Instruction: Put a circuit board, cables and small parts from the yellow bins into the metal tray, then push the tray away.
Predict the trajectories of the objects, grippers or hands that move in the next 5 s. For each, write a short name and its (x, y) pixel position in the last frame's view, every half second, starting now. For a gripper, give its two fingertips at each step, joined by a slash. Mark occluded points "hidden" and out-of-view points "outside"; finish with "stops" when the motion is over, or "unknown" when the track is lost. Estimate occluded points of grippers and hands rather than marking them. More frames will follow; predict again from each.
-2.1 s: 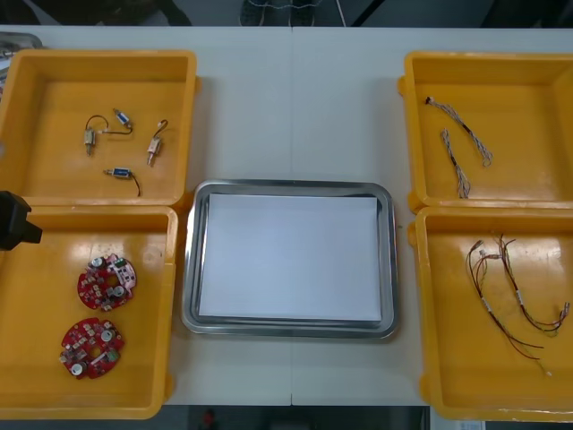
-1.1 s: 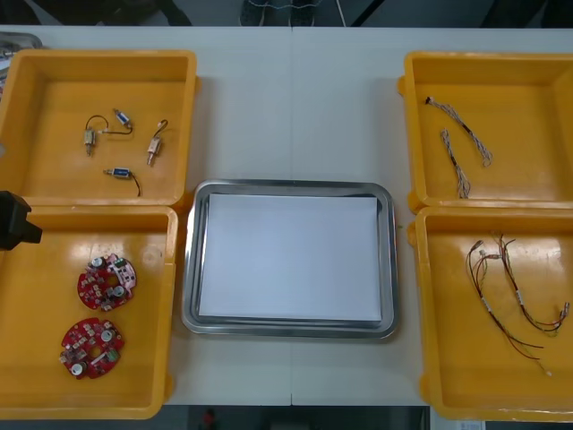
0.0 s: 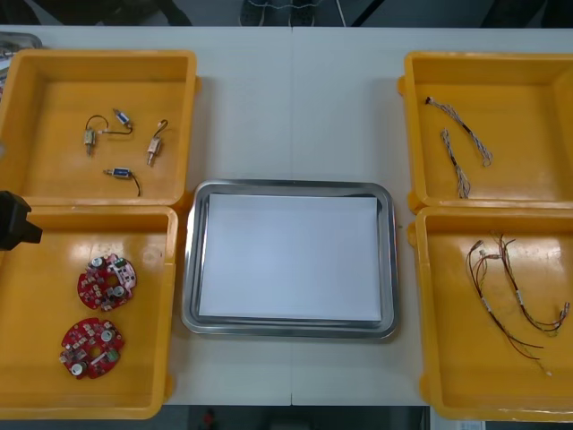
left gripper: (41, 230)/(39, 243) (41, 230)/(39, 243) (41, 231)/(39, 243) (41, 231)/(39, 243) (41, 232)/(39, 244) (54, 235)/(52, 247) (79, 246)/(77, 259) (106, 269)/(103, 281) (119, 289)/(115, 303) (126, 307)/(108, 318) (131, 320)/(102, 330)
right gripper: outside outside outside outside outside outside (541, 257)/(542, 271) (519, 277)/(520, 290) (509, 290)/(518, 302) (507, 301)/(528, 311) (509, 305)/(531, 312)

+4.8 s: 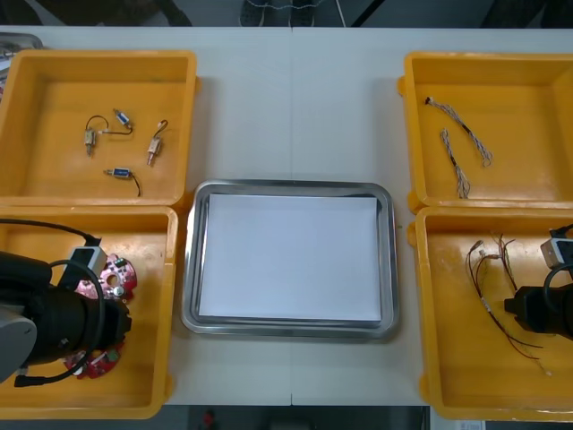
red, black and yellow cable: (527, 292) (527, 292) (532, 294) (562, 284) (569, 267) (571, 248) (557, 240) (547, 241) stops
left gripper: (131, 319)/(100, 328) (133, 322)/(104, 333) (133, 326)/(107, 336) (131, 329)/(112, 338) (127, 335)/(117, 340) (128, 337)/(115, 340) (123, 325)/(100, 332) (121, 322)/(92, 331) (124, 329)/(95, 337) (128, 336)/(98, 343) (131, 343)/(102, 350)
right gripper: (505, 305)/(532, 313) (514, 305)/(531, 311) (525, 310)/(532, 311) (564, 294)/(570, 296) (570, 281)/(571, 286) outside (552, 248)/(556, 253) (551, 250)/(555, 254) stops

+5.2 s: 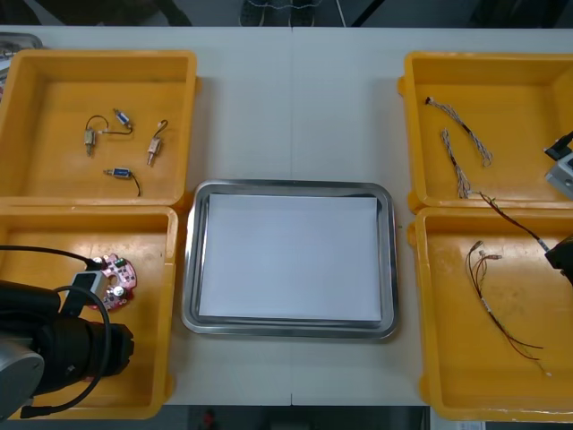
round red circuit board: (90, 352) (91, 352) (94, 350) (89, 353) (55, 353) (21, 329) (37, 297) (101, 273) (164, 259) (213, 257) (226, 268)
left gripper: (133, 346)/(103, 352) (135, 349)/(110, 354) (126, 350)/(116, 354) (121, 352)/(112, 356) (89, 350)/(80, 354) (57, 329)/(48, 332) (70, 305)/(61, 308) (130, 287)/(121, 290) (194, 274)/(185, 277) (242, 273)/(234, 276) (254, 283)/(245, 287)

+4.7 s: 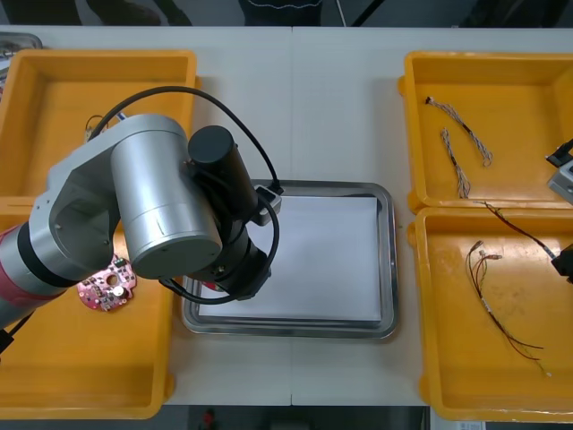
round red circuit board: (223, 263) (228, 270) stops
red, black and yellow cable: (550, 253) (550, 253) (550, 253) (550, 253) (542, 247) (500, 240) (418, 239) (357, 248) (332, 264) (329, 278) (326, 284)
left gripper: (252, 279)/(244, 283) (255, 285)/(247, 289) (259, 283)/(244, 291) (264, 280)/(241, 292) (262, 267)/(235, 283) (244, 234)/(215, 252) (200, 188)/(171, 204) (125, 160)/(88, 169) (80, 145)/(41, 154) (81, 137)/(44, 144) (92, 136)/(59, 143)
right gripper: (555, 261)/(559, 265) (555, 261)/(559, 265) (555, 261)/(559, 265) (555, 261)/(559, 265) (548, 258)/(552, 259) (506, 253)/(511, 249) (424, 252)/(428, 244) (363, 263)/(366, 256) (341, 280)/(342, 273) (341, 295)/(343, 288) (341, 303)/(342, 295)

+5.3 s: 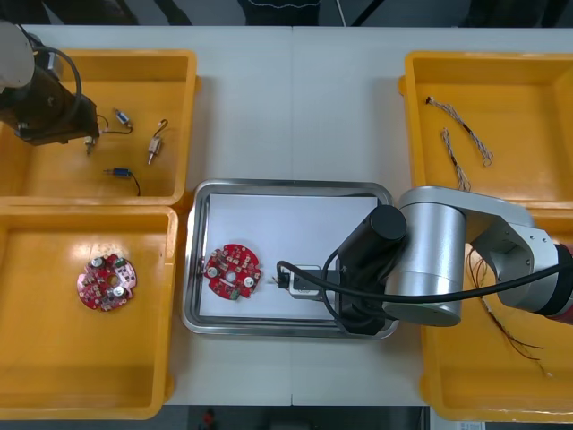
small silver solenoid with wire: (92, 135) (92, 135) (92, 135) (85, 135) (85, 133) (114, 120) hidden hidden hidden hidden hidden
left gripper: (98, 135)/(68, 142) (100, 138)/(75, 143) (101, 142)/(81, 145) (90, 144)/(76, 146) (87, 143)/(78, 145) (116, 132)/(107, 134) (149, 146)/(141, 146) (185, 175)/(176, 174) (220, 205)/(212, 201) (234, 218)/(226, 213) (236, 220)/(223, 212)
right gripper: (340, 307)/(342, 299) (342, 298)/(345, 281) (345, 288)/(347, 262) (393, 214)/(392, 195) (443, 151)/(438, 138) (498, 137)/(492, 124) (512, 128)/(506, 116) (499, 123)/(493, 112) (485, 118)/(480, 108) (475, 123)/(473, 111) (466, 135)/(472, 122)

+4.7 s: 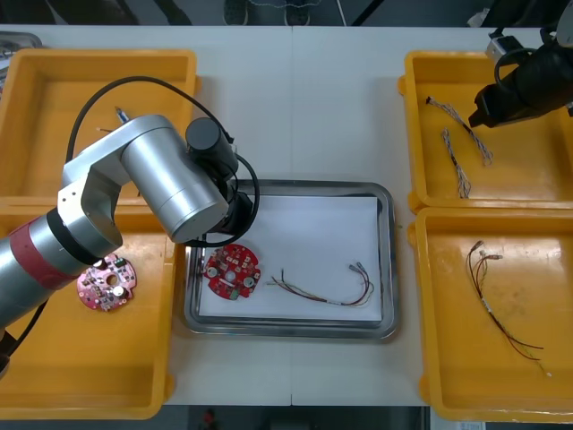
bundled white cable: (462, 128) (462, 128) (462, 128) (466, 123) (471, 118) (479, 107) (488, 95) (463, 103) (393, 139) (351, 176) (335, 208)
left gripper: (234, 219)/(226, 213) (238, 221)/(221, 211) (236, 216)/(218, 205) (199, 175)/(172, 171) (161, 134)/(126, 138) (144, 114)/(110, 121) (132, 99)/(101, 110) (133, 101)/(106, 111) (138, 107)/(114, 117) (137, 111)/(114, 121) (136, 118)/(114, 127)
right gripper: (472, 127)/(472, 115) (462, 141)/(472, 126) (466, 136)/(471, 130) (471, 128)/(476, 122) (476, 120)/(481, 114) (485, 109)/(489, 102) (495, 97)/(499, 90) (470, 105)/(474, 98) (397, 139)/(401, 132) (353, 175)/(357, 168) (339, 207)/(342, 200)

